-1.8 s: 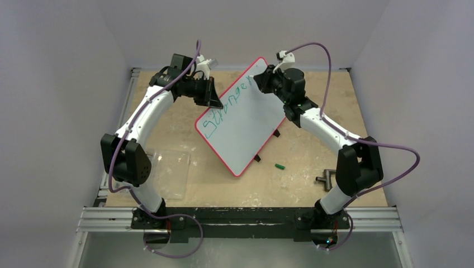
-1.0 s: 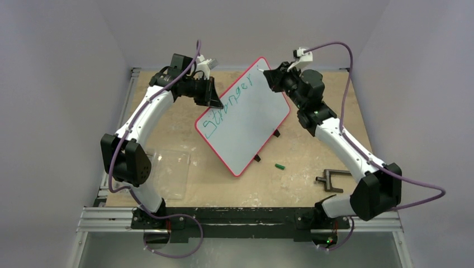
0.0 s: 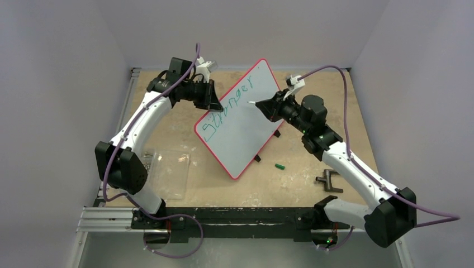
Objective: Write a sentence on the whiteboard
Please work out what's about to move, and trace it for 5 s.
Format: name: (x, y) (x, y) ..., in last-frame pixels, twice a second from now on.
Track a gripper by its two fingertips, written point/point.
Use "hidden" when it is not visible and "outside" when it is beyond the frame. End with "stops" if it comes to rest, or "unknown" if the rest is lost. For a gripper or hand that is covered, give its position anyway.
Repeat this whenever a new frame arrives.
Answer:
white marker pen: (260, 105) (246, 127) (234, 135) (225, 143) (225, 143) (227, 140) (227, 138) (225, 137) (225, 139) (229, 142) (231, 142)
robot's right gripper: (257, 103)/(258, 103) (242, 126)/(243, 126) (232, 134)/(232, 134) (224, 143)/(224, 143) (223, 143)/(224, 142) (225, 138)/(226, 137) (226, 137)/(227, 137) (222, 135)/(222, 135) (222, 136)/(222, 136) (227, 144)/(227, 143) (228, 141)/(229, 141)

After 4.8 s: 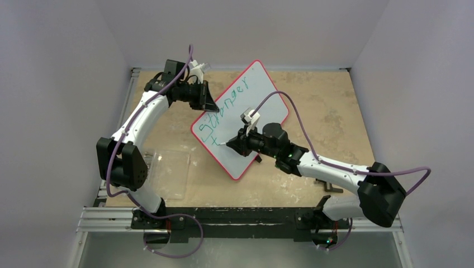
white marker pen: (231, 144) (232, 137) (231, 133) (230, 132) (229, 131) (230, 133) (233, 138) (233, 138) (234, 135) (234, 133) (238, 135)
robot's right gripper: (228, 143)/(229, 142) (229, 137)/(229, 136) (229, 131)/(229, 130) (227, 130)/(228, 130) (227, 129)/(227, 128) (227, 131)/(228, 131) (231, 139)/(232, 139) (227, 133)/(227, 133) (228, 130)/(229, 130) (230, 129)/(231, 129) (236, 134)/(236, 134)

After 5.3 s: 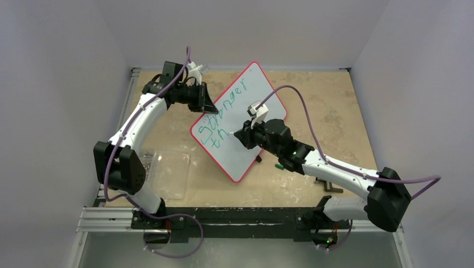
white marker pen: (239, 135) (239, 131) (239, 127) (238, 123) (239, 124) (240, 126) (239, 124) (240, 125) (242, 125) (245, 124) (245, 115)
robot's right gripper: (236, 133)/(236, 133) (237, 123)/(237, 122) (239, 121)/(239, 121) (235, 121)/(236, 121) (237, 128)/(237, 128) (237, 127)/(238, 127) (236, 121)/(236, 121) (237, 123)/(237, 122) (240, 124)/(240, 123) (242, 122)/(243, 121) (241, 113)/(242, 112)

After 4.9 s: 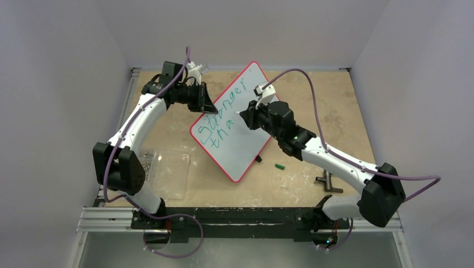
white marker pen: (245, 115) (242, 116) (244, 120) (245, 121) (243, 117) (245, 114) (247, 116) (250, 120) (252, 121) (253, 127) (249, 137)
robot's right gripper: (242, 113)/(242, 112) (239, 115)/(239, 115) (240, 116)/(240, 116) (242, 121)/(243, 120) (239, 115)/(240, 115) (241, 111)/(242, 111) (243, 113)/(244, 113) (247, 118)/(247, 118) (249, 117)/(250, 117) (250, 124)/(251, 124) (246, 136)/(246, 135)

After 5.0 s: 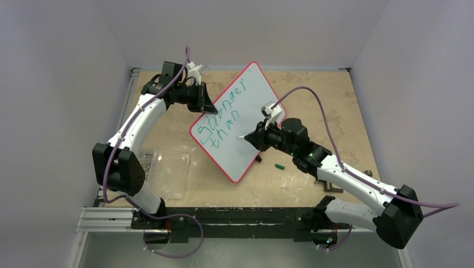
white marker pen: (249, 138) (243, 153) (240, 155) (236, 151) (233, 147) (232, 150) (235, 154) (238, 149) (235, 140) (234, 140) (239, 146)
robot's right gripper: (246, 137)/(246, 136) (241, 152)/(241, 152) (237, 154)/(238, 153) (234, 152)/(234, 152) (230, 146)/(230, 146) (228, 149)/(229, 149) (234, 156)/(234, 156) (235, 146)/(235, 145) (231, 139)/(232, 138) (230, 138)/(230, 138) (236, 146)/(237, 146)

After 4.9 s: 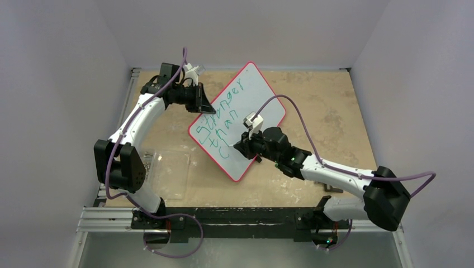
white marker pen: (238, 146) (242, 150) (237, 144) (237, 142) (239, 142) (243, 147) (244, 141) stops
robot's right gripper: (235, 145)/(236, 145) (239, 149)/(240, 149) (234, 143)/(235, 142) (235, 140)/(235, 140) (236, 141)/(236, 141) (241, 146)/(241, 146) (242, 143)/(242, 142) (242, 135)/(242, 134) (239, 135)/(239, 135) (240, 139)/(240, 139) (242, 138)/(242, 138)

